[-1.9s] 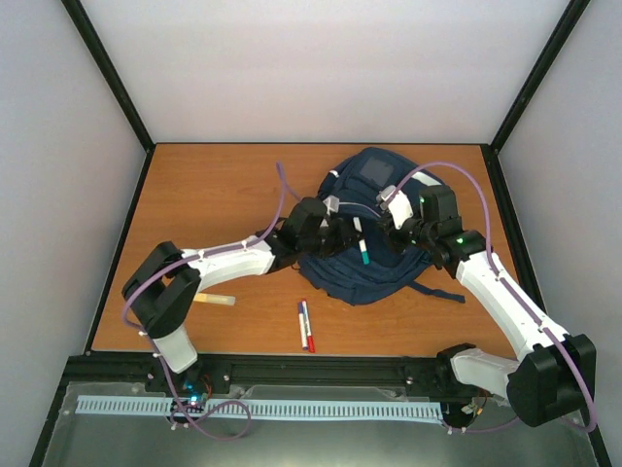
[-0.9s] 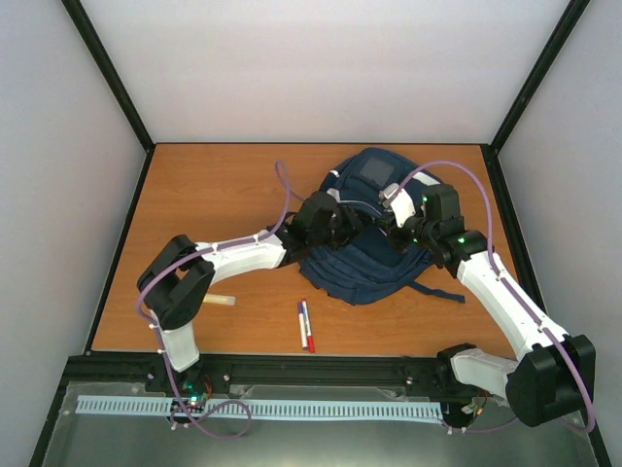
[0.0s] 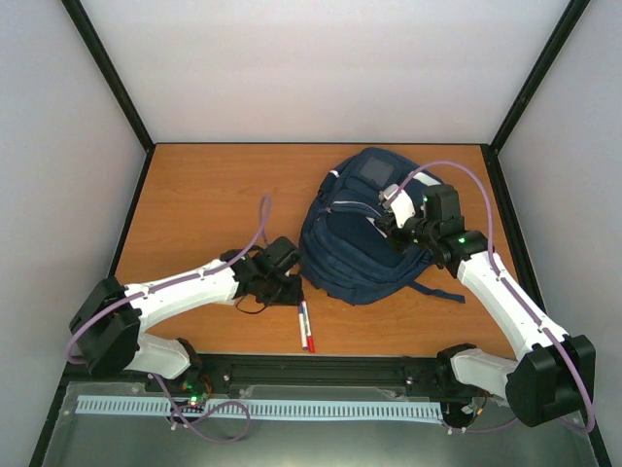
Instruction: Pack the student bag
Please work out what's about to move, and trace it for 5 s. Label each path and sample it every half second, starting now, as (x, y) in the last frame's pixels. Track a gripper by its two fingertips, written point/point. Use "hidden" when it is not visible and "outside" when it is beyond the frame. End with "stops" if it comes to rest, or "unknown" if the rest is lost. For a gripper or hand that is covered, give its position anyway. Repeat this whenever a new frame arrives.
red-capped marker: (308, 326) (308, 326) (308, 326) (308, 326) (308, 326) (308, 326) (306, 326) (316, 324) (333, 294) (350, 264) (358, 245)
robot's left gripper: (288, 298)/(303, 298) (300, 320)/(315, 323) (308, 332)/(325, 337) (304, 330)/(324, 336) (306, 326)/(325, 332) (302, 325)/(320, 330) (302, 324)/(309, 327) (306, 326)/(313, 331) (312, 322)/(315, 324) (347, 271)/(350, 272) (369, 249)/(372, 248)

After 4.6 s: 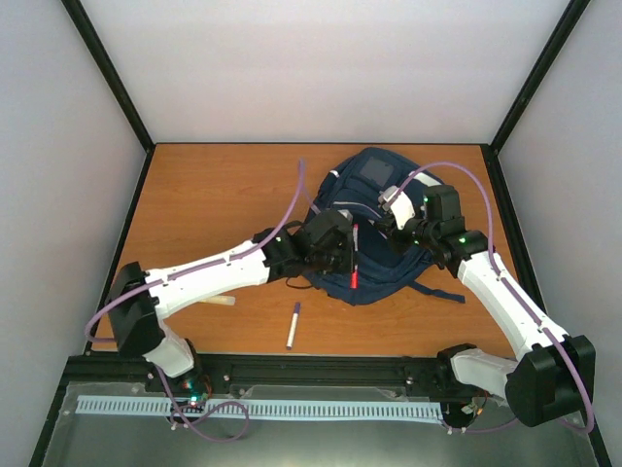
red-capped marker: (355, 256) (359, 241) (362, 226) (368, 228) (374, 229) stops
robot's left gripper: (354, 260)/(358, 260) (368, 238)/(371, 237) (359, 225)/(362, 222) (359, 223)/(365, 219) (356, 256)/(378, 251) (312, 280)/(347, 294) (284, 271)/(319, 290) (225, 243)/(265, 247) (267, 294)/(288, 298) (289, 318)/(305, 325) (288, 322)/(299, 327)

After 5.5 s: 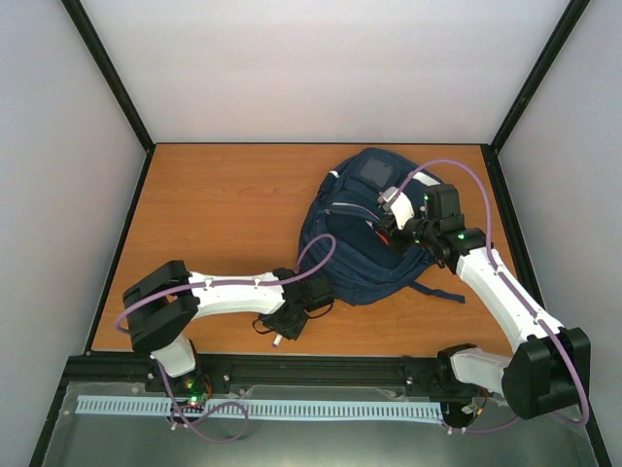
purple-capped marker: (288, 326) (286, 326) (293, 317) (315, 292) (339, 261) (362, 236) (375, 235) stops
robot's left gripper: (277, 325)/(286, 330) (276, 329)/(282, 333) (280, 326)/(284, 328) (335, 296)/(339, 297) (356, 257)/(359, 256) (363, 239)/(367, 236) (366, 236)/(372, 230) (363, 250)/(371, 246) (310, 296)/(319, 294) (229, 294)/(243, 281) (211, 310)/(224, 294)

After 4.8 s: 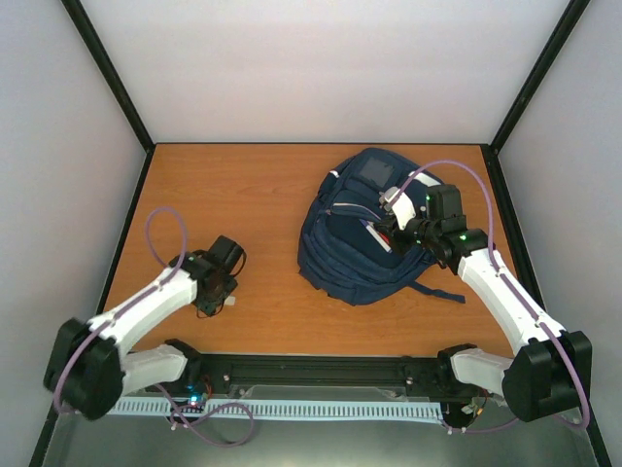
yellow highlighter: (214, 299) (214, 299) (222, 293) (267, 305) (269, 308) (271, 308) (289, 297) (342, 262) (354, 251) (366, 241) (372, 241)
robot's left gripper: (209, 304)/(223, 288) (215, 308)/(226, 294) (226, 301)/(233, 295) (266, 314)/(276, 313) (253, 309)/(275, 313) (267, 302)/(276, 305) (288, 289)/(296, 290) (344, 257)/(350, 255) (357, 237)/(362, 232) (359, 235)/(364, 229) (352, 241)/(363, 227)

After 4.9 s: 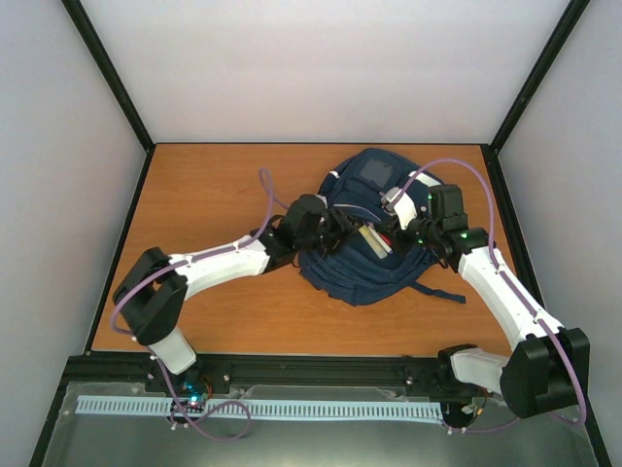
navy blue backpack: (370, 228) (370, 228) (370, 228) (370, 228) (370, 228) (370, 228) (369, 231) (362, 238) (360, 242) stops
robot's left gripper: (354, 238)/(363, 225) (308, 245)/(330, 235) (298, 245)/(315, 238) (310, 241)/(320, 237) (309, 228)/(319, 225) (314, 233)/(322, 230) (314, 239)/(315, 238) (300, 253)/(301, 253) (298, 258)/(299, 258) (308, 271)/(308, 271) (309, 285)/(322, 285)
robot's right gripper: (376, 227)/(377, 226) (375, 229)/(376, 228) (373, 231)/(374, 230) (373, 232)/(374, 231) (373, 233)/(374, 231) (373, 233)/(374, 231) (372, 231)/(382, 221) (377, 248)/(392, 232) (392, 256)/(410, 239) (396, 250)/(409, 239) (391, 223)/(406, 213)

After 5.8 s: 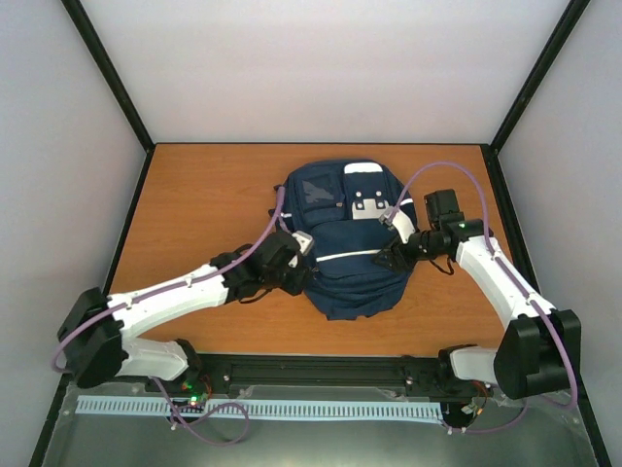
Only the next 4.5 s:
robot's left gripper: (295, 266)/(311, 274) (299, 270)/(308, 276) (306, 274)/(312, 278) (309, 277)/(310, 278) (330, 289)/(331, 289) (355, 302)/(356, 303) (342, 275)/(361, 292) (329, 245)/(349, 255) (341, 253)/(351, 258) (335, 262)/(336, 262)
robot's right gripper: (372, 260)/(382, 247) (371, 262)/(380, 251) (371, 263)/(380, 252) (371, 264)/(380, 254) (373, 264)/(382, 253) (375, 262)/(385, 252) (376, 260)/(388, 249) (399, 276)/(416, 253) (414, 306)/(424, 282) (413, 257)/(425, 236)

